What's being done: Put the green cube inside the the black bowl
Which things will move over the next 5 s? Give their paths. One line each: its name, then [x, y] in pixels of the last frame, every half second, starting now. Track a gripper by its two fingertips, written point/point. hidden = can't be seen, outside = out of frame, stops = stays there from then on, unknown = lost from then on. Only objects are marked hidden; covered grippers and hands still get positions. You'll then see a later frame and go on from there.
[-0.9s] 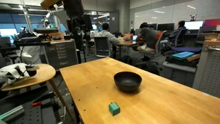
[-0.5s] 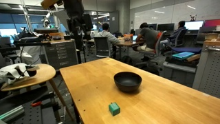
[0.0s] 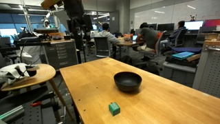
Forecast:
green cube: [114, 109] [114, 109] [114, 109] [114, 109] [114, 109] [114, 109] [114, 109] [114, 109] [114, 109] [116, 109] [121, 105]
gripper: [89, 41]/[78, 41] [95, 46]/[85, 45] [109, 56]/[98, 54] [115, 74]/[103, 69] [121, 88]/[110, 81] [122, 98]/[111, 88] [119, 110]/[108, 98] [119, 115]/[107, 103] [116, 116]/[109, 108] [116, 115]/[109, 109] [123, 113]/[116, 107]

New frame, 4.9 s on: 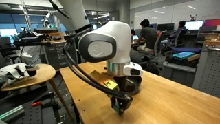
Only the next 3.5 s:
green cube: [119, 108] [127, 96] [130, 80] [126, 76] [126, 78] [126, 80] [125, 85] [125, 86]
gripper: [120, 114]/[114, 108] [130, 105]/[122, 100] [136, 85]/[127, 83] [130, 78]/[122, 77] [130, 81]/[123, 80] [129, 83]/[122, 81] [134, 80]/[121, 78] [137, 72]/[123, 70]

